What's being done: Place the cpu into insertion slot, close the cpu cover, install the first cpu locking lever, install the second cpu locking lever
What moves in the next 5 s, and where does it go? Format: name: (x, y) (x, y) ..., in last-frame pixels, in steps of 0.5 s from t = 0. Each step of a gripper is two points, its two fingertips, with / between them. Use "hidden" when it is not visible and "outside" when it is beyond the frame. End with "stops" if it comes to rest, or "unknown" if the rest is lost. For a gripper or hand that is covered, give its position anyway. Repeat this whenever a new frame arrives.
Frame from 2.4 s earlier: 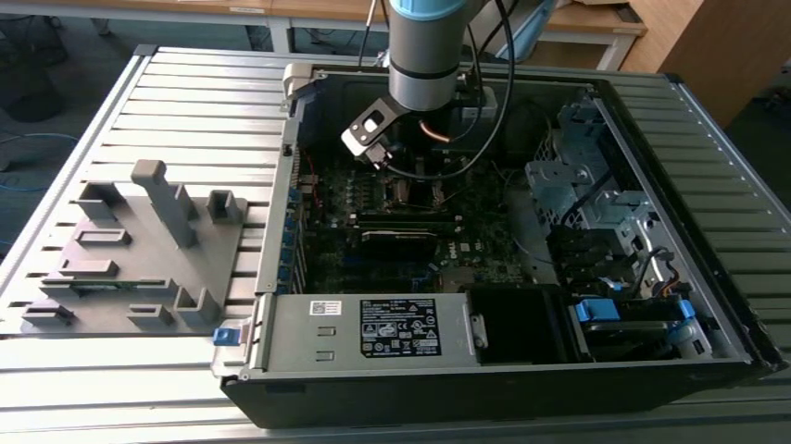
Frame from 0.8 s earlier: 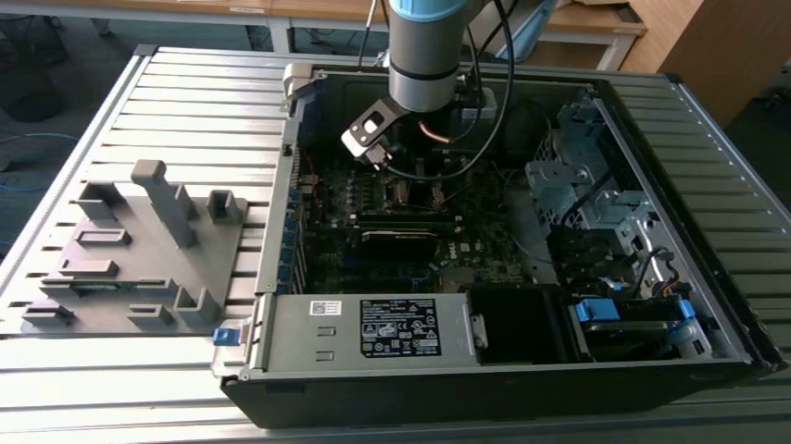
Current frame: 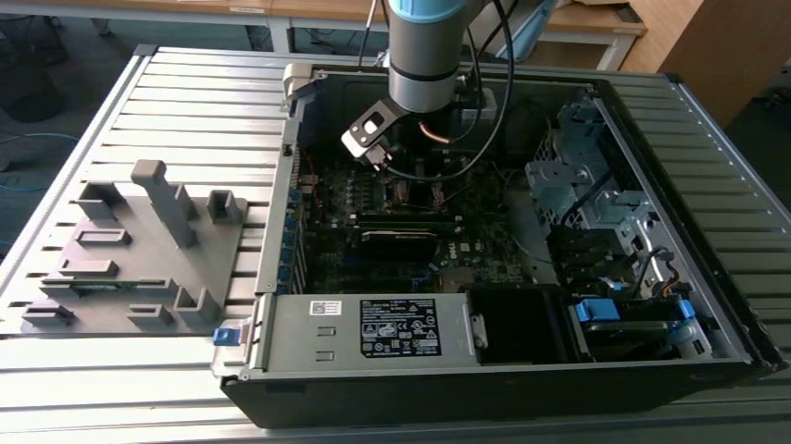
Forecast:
gripper: (416, 204)/(414, 182) (417, 207)/(414, 178) (417, 206)/(414, 178) (417, 203)/(414, 175) (417, 202)/(414, 174) (417, 202)/(414, 174) (417, 198)/(415, 179) (416, 192)/(415, 185) stops

